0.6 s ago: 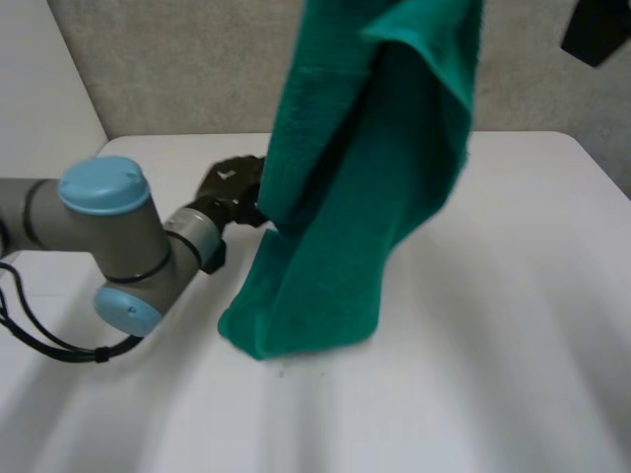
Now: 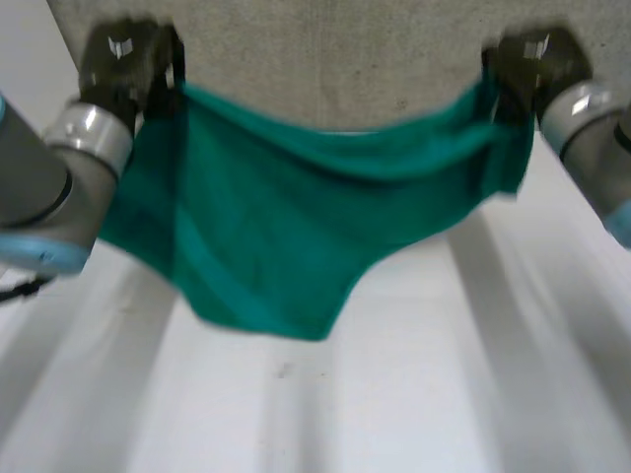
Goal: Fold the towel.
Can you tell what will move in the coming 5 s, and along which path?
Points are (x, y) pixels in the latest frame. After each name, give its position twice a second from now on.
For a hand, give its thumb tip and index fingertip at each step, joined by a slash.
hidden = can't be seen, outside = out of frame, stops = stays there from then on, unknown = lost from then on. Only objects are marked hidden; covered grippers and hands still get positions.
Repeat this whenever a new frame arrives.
green towel: (301, 202) (342, 243) (375, 276) (376, 270) (372, 255) (368, 251) (370, 250) (362, 268) (347, 266) (340, 184) (340, 246)
left robot hand: (181, 102)/(180, 87) (225, 203)/(230, 186) (260, 279)/(270, 260) (265, 251)/(273, 234) (271, 245)/(275, 227) (283, 295)/(286, 265) (253, 277)/(251, 246) (202, 245)/(198, 222) (200, 258)/(201, 238) (200, 228)/(200, 209) (185, 288)/(175, 267)
right robot hand: (499, 115)/(488, 87) (505, 203)/(490, 156) (500, 287)/(478, 220) (458, 334)/(432, 259) (459, 285)/(455, 263) (489, 248)/(482, 225) (508, 232)/(502, 210) (516, 251)/(508, 231) (499, 263)/(491, 243) (497, 232)/(494, 209) (513, 278)/(510, 257)

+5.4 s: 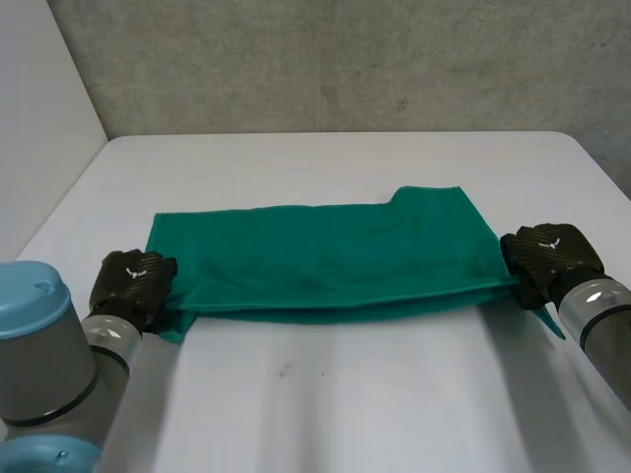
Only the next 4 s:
green towel: (340, 259) (333, 268) (333, 268) (333, 268) (337, 258) (345, 293) (343, 79) (335, 195) (351, 313)
left robot hand: (166, 315)/(170, 295) (164, 321)/(171, 307) (175, 337)/(174, 317) (193, 332)/(192, 309) (162, 275)/(165, 255) (125, 323)/(136, 305) (87, 4)/(89, 0) (146, 213)/(149, 195) (128, 367)/(141, 344)
right robot hand: (520, 296)/(513, 275) (514, 308)/(507, 288) (513, 308)/(506, 288) (512, 311)/(505, 291) (525, 287)/(519, 266) (557, 320)/(533, 297) (609, 8)/(609, 0) (511, 223)/(499, 203) (574, 338)/(549, 318)

